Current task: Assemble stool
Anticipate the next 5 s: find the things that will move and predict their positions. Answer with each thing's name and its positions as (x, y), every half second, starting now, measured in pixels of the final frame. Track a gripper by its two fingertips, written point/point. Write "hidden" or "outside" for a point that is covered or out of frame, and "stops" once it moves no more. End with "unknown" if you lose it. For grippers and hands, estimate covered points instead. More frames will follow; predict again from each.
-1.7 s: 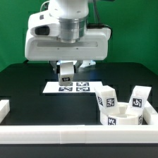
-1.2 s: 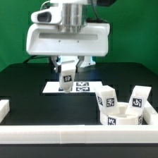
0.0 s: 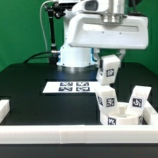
white tagged stool leg: (108, 72) (112, 74) (117, 76) (121, 78) (126, 81) (125, 83) (125, 84) (125, 86) (124, 88) (124, 90) (124, 90)
gripper: (101, 67)/(113, 67) (106, 68)/(118, 68) (111, 72)/(122, 73) (119, 74)/(129, 74) (122, 76)/(132, 76) (120, 77)/(130, 77) (119, 78)/(129, 79) (119, 80)/(129, 80) (119, 82)/(129, 83) (118, 85)/(128, 85) (119, 84)/(129, 85)

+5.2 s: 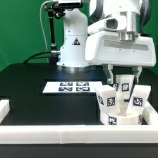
white tagged stool leg: (107, 101) (107, 101) (107, 101) (107, 101) (107, 101) (107, 101) (107, 101) (107, 101) (107, 101) (105, 100) (100, 99)
white tagged stool leg: (138, 101) (138, 101) (138, 101) (138, 101) (138, 101) (138, 101) (138, 101) (138, 101) (138, 101) (135, 101) (129, 102)
round white stool seat: (121, 115) (121, 115) (121, 115) (121, 115) (121, 115) (121, 115) (121, 115) (121, 115) (121, 115) (119, 115) (115, 115)
gripper: (115, 83)/(132, 83) (114, 77)/(134, 77) (113, 73)/(134, 73) (114, 72)/(135, 72) (118, 75)/(137, 73) (120, 78)/(134, 75) (123, 80)/(126, 76) (126, 80)/(116, 75) (124, 83)/(116, 78) (121, 82)/(117, 79) (119, 82)/(118, 79)

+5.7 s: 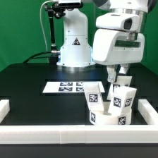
white tagged stool leg: (119, 91) (119, 91) (118, 90) (115, 91) (115, 91) (114, 91) (115, 91) (117, 91) stops
white tagged stool leg: (94, 98) (90, 96) (90, 92) (90, 92) (91, 92) (93, 91) (96, 90) (98, 90) stops
white tagged stool leg: (122, 103) (111, 102) (102, 101) (99, 101) (98, 101) (96, 100) (96, 99) (98, 98) stops
round white stool seat: (110, 115) (105, 114) (103, 112) (101, 112) (101, 112) (102, 111) (104, 111) (106, 110) stops
gripper: (114, 81)/(120, 80) (112, 81)/(122, 81) (110, 80)/(123, 80) (109, 81)/(123, 81) (111, 81)/(124, 82) (113, 81)/(124, 83) (116, 81)/(124, 84) (116, 79)/(128, 84) (116, 74)/(132, 79) (117, 73)/(136, 77) (117, 72)/(142, 75)

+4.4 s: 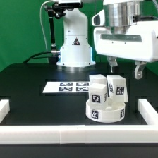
white tagged stool leg: (98, 90) (98, 90) (98, 90) (98, 90) (98, 90) (98, 90) (98, 90) (99, 90) (99, 90) (100, 90) (102, 91)
gripper: (117, 74)/(135, 78) (118, 72)/(141, 75) (115, 74)/(142, 73) (115, 74)/(139, 72) (116, 75)/(133, 72) (118, 77)/(127, 73) (121, 78)/(119, 74) (121, 83)/(112, 77) (119, 82)/(114, 78) (118, 82)/(114, 79) (116, 82)/(117, 79)

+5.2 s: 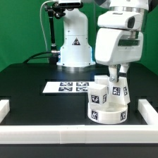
white tagged stool leg: (119, 92) (122, 92) (123, 92) (122, 93) (124, 93) (126, 93) (126, 93) (128, 93) stops
white tagged stool leg: (98, 99) (99, 99) (99, 99) (99, 99) (100, 99) (102, 99) (103, 99) stops
round white stool seat: (108, 112) (109, 112) (109, 112) (108, 112) (109, 111) (110, 111) stops
gripper: (116, 81)/(120, 80) (117, 80)/(128, 80) (117, 80)/(130, 81) (117, 80)/(130, 81) (121, 80)/(132, 82) (125, 80)/(133, 83) (127, 80)/(132, 83) (126, 77)/(137, 82) (124, 75)/(142, 78) (125, 76)/(152, 77) (124, 77)/(152, 76)

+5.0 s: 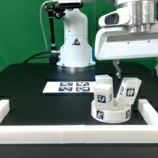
white tagged stool leg: (128, 93) (128, 93) (128, 93) (128, 93) (128, 93) (128, 93) (129, 94) (128, 94) (125, 95) (125, 95) (124, 95)
white tagged stool leg: (103, 99) (103, 99) (103, 99) (103, 99) (103, 99) (103, 99) (103, 99) (102, 99) (100, 99) stops
gripper: (124, 77)/(152, 76) (126, 78)/(149, 76) (129, 80)/(143, 76) (134, 81)/(138, 78) (131, 84)/(128, 80) (127, 84)/(124, 81) (126, 84)/(124, 82) (125, 84)/(124, 82) (119, 84)/(123, 83) (117, 84)/(126, 83) (116, 84)/(128, 83)

